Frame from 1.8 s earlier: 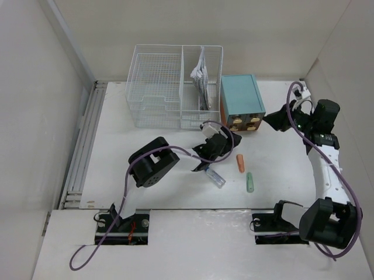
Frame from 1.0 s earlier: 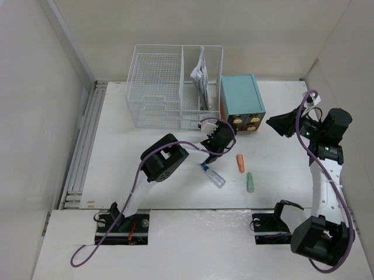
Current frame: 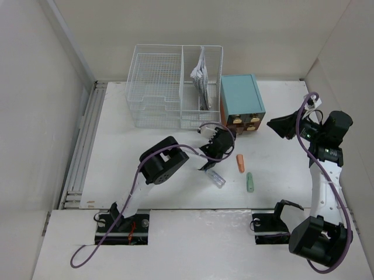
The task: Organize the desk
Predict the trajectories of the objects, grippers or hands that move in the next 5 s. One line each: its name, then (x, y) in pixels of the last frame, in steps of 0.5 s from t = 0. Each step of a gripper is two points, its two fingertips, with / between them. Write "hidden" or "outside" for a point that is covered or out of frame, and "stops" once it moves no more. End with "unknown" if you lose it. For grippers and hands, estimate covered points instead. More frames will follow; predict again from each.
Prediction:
clear spray bottle with blue cap: (214, 176) (214, 176) (214, 176) (214, 176) (214, 176) (214, 175) (216, 169) (230, 139) (235, 128) stops
clear drawer with gold knob: (234, 129) (236, 138) stops
robot's left gripper: (232, 135)/(234, 132) (233, 149)/(237, 145) (229, 147)/(239, 142) (223, 157)/(226, 157) (191, 204)/(211, 206) (180, 210)/(201, 214) stops
robot's right gripper: (268, 122)/(270, 120) (267, 122)/(271, 119) (269, 121)/(271, 120) (237, 147)/(240, 136) (214, 175)/(216, 162) (210, 178)/(214, 166) (209, 175)/(211, 169) (222, 127)/(226, 122) (228, 125)/(232, 119) (229, 125)/(232, 120) (231, 130)/(233, 124)

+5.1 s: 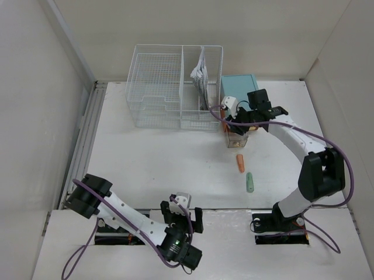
clear spray bottle with blue cap: (238, 129) (238, 129) (237, 127) (241, 128) (239, 131) (237, 133) (235, 129) (233, 132) (235, 139) (238, 141) (239, 142)
clear drawer with gold knob: (236, 138) (236, 138) (236, 138) (236, 138) (236, 138) (236, 138) (236, 138) (237, 139) (238, 144) stops
robot's left gripper: (179, 207)/(201, 212) (179, 207)/(201, 212) (179, 207)/(201, 212) (179, 207)/(201, 212) (179, 208)/(201, 213) (178, 207)/(200, 213) (177, 207)/(199, 212) (177, 207)/(199, 212) (177, 207)/(199, 213) (177, 207)/(199, 212) (207, 190)/(217, 191)
robot's right gripper: (231, 131)/(233, 125) (231, 130)/(234, 124) (230, 126)/(233, 120) (233, 125)/(236, 120) (232, 133)/(234, 127) (230, 136)/(232, 130) (226, 130)/(228, 124) (227, 135)/(227, 129) (230, 145)/(232, 140) (232, 140)/(235, 132) (254, 131)/(259, 127)

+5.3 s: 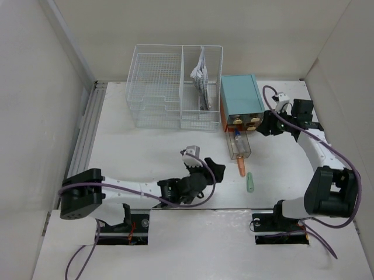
clear spray bottle with blue cap: (239, 142) (239, 142) (238, 137) (237, 130) hidden hidden hidden hidden hidden hidden hidden
clear drawer with gold knob: (238, 145) (238, 145) (238, 139) (236, 132) (234, 128) stops
robot's left gripper: (211, 166)/(224, 165) (234, 162)/(245, 163) (235, 155)/(245, 155) (229, 142)/(239, 141) (226, 131)/(236, 129) (226, 132)/(236, 130) (223, 134)/(232, 132) (225, 127)/(235, 125) stops
robot's right gripper: (257, 129)/(265, 127) (255, 127)/(263, 131) (254, 124)/(258, 128) (252, 125)/(257, 130) (250, 129)/(254, 136) (245, 125)/(249, 131) (245, 125)/(248, 130) (247, 127)/(248, 130) (250, 129)/(251, 131) (253, 130)/(255, 135) (250, 127)/(251, 132)

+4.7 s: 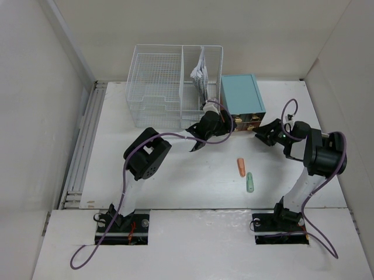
orange highlighter: (241, 167) (241, 167) (241, 167) (241, 167) (241, 167) (241, 167) (241, 167) (241, 167) (237, 170) (235, 168) (231, 163)
clear drawer with gold knob: (251, 126) (251, 126) (251, 127) (252, 131) (253, 136) stops
robot's left gripper: (225, 126)/(235, 124) (225, 127)/(235, 125) (221, 130)/(234, 130) (227, 146)/(240, 148) (229, 159)/(244, 163) (231, 161)/(245, 165) (235, 160)/(249, 164) (230, 161)/(242, 164) (234, 163)/(240, 165) (233, 164)/(239, 166) (232, 152)/(237, 153)
robot's right gripper: (253, 129)/(255, 134) (247, 125)/(249, 130) (248, 125)/(249, 129) (250, 135)/(251, 138) (250, 144)/(252, 148) (249, 148)/(252, 152) (267, 137)/(267, 139) (278, 119)/(282, 112) (301, 100)/(310, 94) (296, 111)/(319, 97) (291, 141)/(301, 134)

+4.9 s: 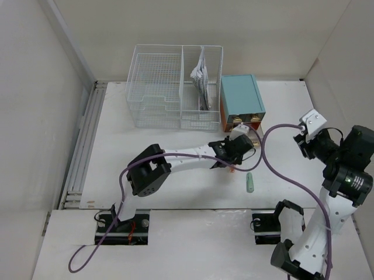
orange highlighter: (233, 164) (212, 159) (202, 167) (199, 169) (195, 171) (194, 173) (193, 173) (192, 174) (192, 176) (197, 177) (205, 174)
robot's left gripper: (233, 155)/(238, 157) (211, 147)/(217, 148) (200, 154)/(206, 154) (197, 156)/(203, 156) (193, 157)/(199, 158) (191, 159)/(196, 160) (191, 160)/(196, 161) (190, 160)/(195, 161) (190, 162)/(195, 163) (195, 165)/(200, 166) (204, 161)/(210, 162)
robot's right gripper: (294, 135)/(302, 130) (281, 148)/(287, 140) (261, 172)/(263, 159) (261, 171)/(255, 157) (262, 188)/(254, 176) (250, 185)/(242, 175) (251, 187)/(243, 177) (251, 188)/(244, 182) (246, 187)/(242, 184) (236, 167)/(233, 162) (246, 143)/(247, 138)

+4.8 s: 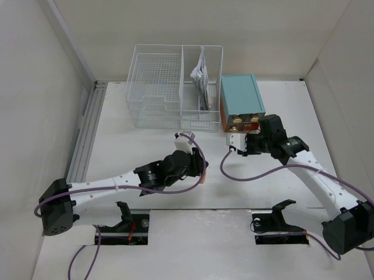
orange highlighter: (203, 175) (210, 172) (215, 170) (217, 169) (217, 169) (217, 169) (218, 169) (225, 159) (236, 154) (229, 154) (217, 168)
robot's left gripper: (202, 162)/(207, 163) (209, 159)/(214, 160) (216, 158)/(221, 160) (217, 158)/(223, 159) (218, 158)/(223, 159) (217, 158)/(222, 160) (218, 157)/(223, 159) (226, 149)/(232, 150) (248, 139)/(252, 141) (234, 142)/(238, 146) (221, 155)/(225, 159)
robot's right gripper: (241, 147)/(241, 141) (250, 140)/(252, 135) (253, 134)/(256, 130) (252, 131)/(254, 127) (251, 126)/(253, 122) (249, 126)/(252, 122) (248, 128)/(252, 122) (253, 130)/(254, 128) (268, 129)/(268, 128) (262, 138)/(264, 134) (259, 136)/(261, 130)

